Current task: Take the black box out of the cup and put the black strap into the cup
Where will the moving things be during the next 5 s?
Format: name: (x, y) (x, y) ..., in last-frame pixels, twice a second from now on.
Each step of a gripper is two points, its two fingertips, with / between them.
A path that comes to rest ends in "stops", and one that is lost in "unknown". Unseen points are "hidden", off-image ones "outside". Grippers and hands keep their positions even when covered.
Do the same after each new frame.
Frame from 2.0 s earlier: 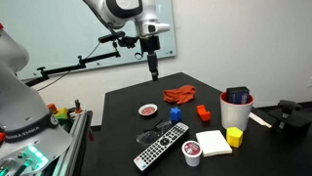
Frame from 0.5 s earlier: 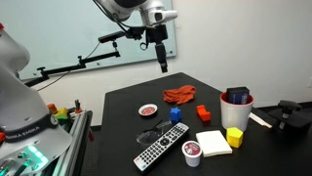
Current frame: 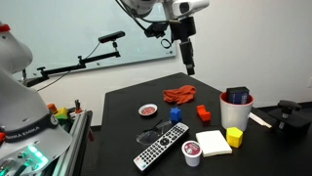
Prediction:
black and blue box: (236, 106) (236, 106) (236, 106) (236, 106) (236, 106) (236, 105) (251, 71) (239, 59) (221, 68) (202, 78) (198, 86)
white cup with red interior: (236, 111) (236, 111) (236, 111) (236, 111) (236, 111) (236, 111) (245, 109) stops
black strap: (167, 43) (189, 45) (203, 46) (207, 54) (210, 57) (209, 55) (211, 22) (203, 12) (191, 26) (178, 42) (174, 52)
gripper: (192, 75)/(192, 68) (219, 79)/(217, 71) (237, 84)/(234, 74) (238, 95)/(236, 84) (239, 97)/(237, 88) (239, 95)/(238, 91) (253, 58)/(251, 55) (242, 44)/(240, 42) (210, 55)/(209, 53) (201, 69)/(200, 67) (198, 80)/(197, 77)

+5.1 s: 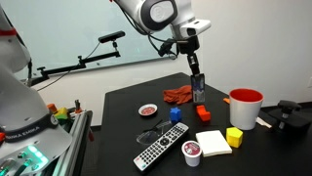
black strap: (174, 55) (174, 55) (174, 55) (178, 54) (191, 54) (201, 58) (202, 60) (203, 62) (204, 59) (206, 56) (202, 53)
gripper: (199, 81)/(198, 77) (199, 82)/(198, 77) (200, 82)/(197, 73) (200, 82)/(198, 72) (207, 88)/(206, 77) (212, 91)/(210, 79) (207, 92)/(205, 81) (205, 94)/(204, 85) (206, 92)/(205, 89) (210, 85)/(209, 82) (220, 64)/(211, 58)

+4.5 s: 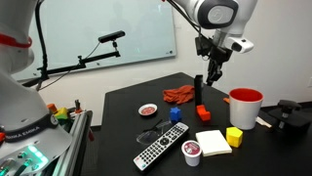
black and blue box: (199, 91) (199, 91) (199, 91) (199, 91) (199, 91) (198, 91) (197, 91) (199, 89) (202, 88) stops
black strap: (206, 56) (203, 53) (199, 51) (197, 50) (195, 54) (192, 58) (189, 62) (189, 64) (180, 67) (167, 72) (160, 76)
gripper: (209, 86)/(208, 84) (219, 64)/(212, 59) (216, 71)/(202, 66) (205, 76)/(189, 70) (210, 78)/(191, 75) (207, 82)/(189, 79) (201, 85)/(190, 83) (199, 86)/(193, 84) (208, 84)/(202, 82) (202, 84)/(198, 82) (196, 87)/(193, 85)

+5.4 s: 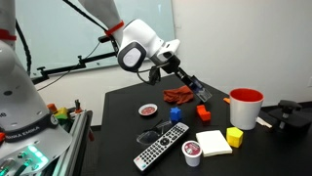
black and blue box: (199, 89) (200, 90) (200, 92) (197, 99) (194, 100) stops
black strap: (157, 77) (163, 90) (166, 105) stops
gripper: (195, 87)/(192, 85) (195, 88)/(193, 86) (195, 88)/(193, 86) (196, 90)/(193, 86) (196, 89)/(191, 82) (197, 87)/(192, 80) (187, 83)/(184, 76) (179, 74)/(176, 69) (173, 71)/(169, 67) (169, 69)/(164, 65) (161, 80)/(157, 75)

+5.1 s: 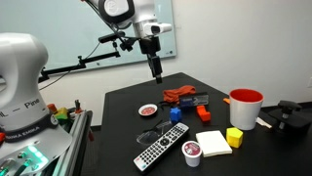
gripper: (160, 82)/(156, 77) (158, 94)/(153, 87) (160, 93)/(153, 87) (160, 96)/(154, 89) (159, 97)/(154, 89) (164, 93)/(161, 86) (172, 96)/(169, 89) (177, 98)/(174, 91) (172, 101)/(168, 94) (166, 100)/(162, 92) (166, 105)/(162, 97)

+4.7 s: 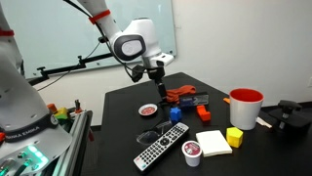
black strap: (166, 105) (166, 105) (167, 105) (168, 105) (168, 105) (171, 101) (182, 81) (185, 76) (205, 71) (229, 76) (247, 80)
gripper: (165, 102)/(161, 94) (167, 108)/(162, 99) (167, 110)/(163, 102) (168, 107)/(167, 105) (168, 106)/(167, 106) (170, 103)/(169, 102) (182, 81)/(182, 81) (183, 79)/(183, 79) (204, 74)/(204, 73) (229, 78)/(229, 78) (246, 82)/(246, 82)

